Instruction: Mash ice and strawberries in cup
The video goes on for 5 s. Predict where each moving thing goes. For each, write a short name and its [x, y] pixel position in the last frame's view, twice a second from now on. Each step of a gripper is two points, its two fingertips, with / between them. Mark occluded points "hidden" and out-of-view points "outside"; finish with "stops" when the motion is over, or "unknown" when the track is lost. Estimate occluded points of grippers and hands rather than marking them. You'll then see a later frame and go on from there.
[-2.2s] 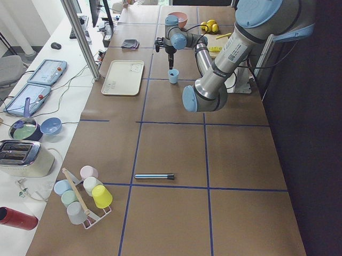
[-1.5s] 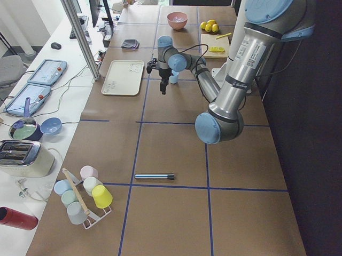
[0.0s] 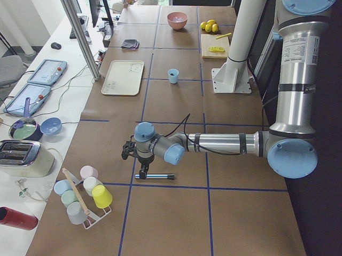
steel muddler with black tip: [154, 177] [154, 177] [154, 177] [154, 177] [153, 169] [150, 159] [146, 145] [135, 121] hidden hidden [165, 57]
robot's left gripper: [144, 179]/[148, 163] [139, 180]/[142, 164] [139, 183]/[142, 167] [143, 183]/[146, 169] [144, 181]/[146, 172] [143, 173]/[144, 169] [134, 140]/[136, 137] [125, 104]/[128, 101] [132, 82]/[136, 80] [151, 63]/[155, 61] [161, 48]/[165, 47]

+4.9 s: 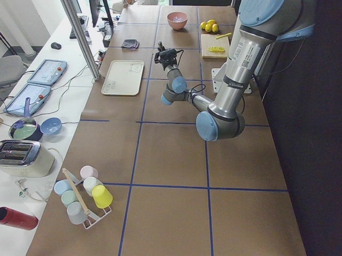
steel muddler with black tip: [164, 57] [168, 58] [173, 60] [175, 59] [174, 56] [173, 58] [171, 61] [170, 61] [170, 53] [164, 57] [156, 67]
robot's left gripper: [158, 49]/[162, 48] [168, 49]/[172, 48] [172, 52]/[176, 51] [172, 52]/[176, 51] [171, 47]/[175, 46] [168, 49]/[171, 48] [167, 54]/[171, 53] [167, 55]/[171, 54] [166, 48]/[170, 47] [164, 39]/[168, 38] [154, 53]/[157, 52]

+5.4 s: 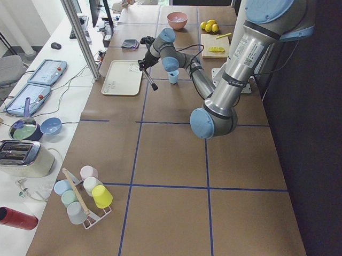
steel muddler with black tip: [148, 76] [143, 97] [148, 118] [154, 138] [155, 153] [156, 167] [157, 172] stops
robot's left gripper: [141, 69]/[144, 69] [132, 94]/[135, 92] [133, 121]/[135, 118] [144, 144]/[145, 141] [145, 164]/[146, 160] [145, 174]/[146, 169] [147, 176]/[148, 171] [148, 176]/[150, 168] [148, 177]/[153, 162] [143, 191]/[148, 173] [147, 181]/[151, 162]

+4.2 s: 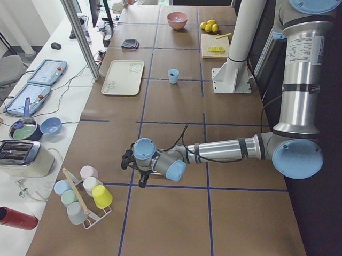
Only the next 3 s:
robot's left gripper: [145, 182]/[151, 166] [142, 188]/[147, 169] [149, 181]/[152, 162] [151, 184]/[154, 165] [152, 186]/[155, 167] stops

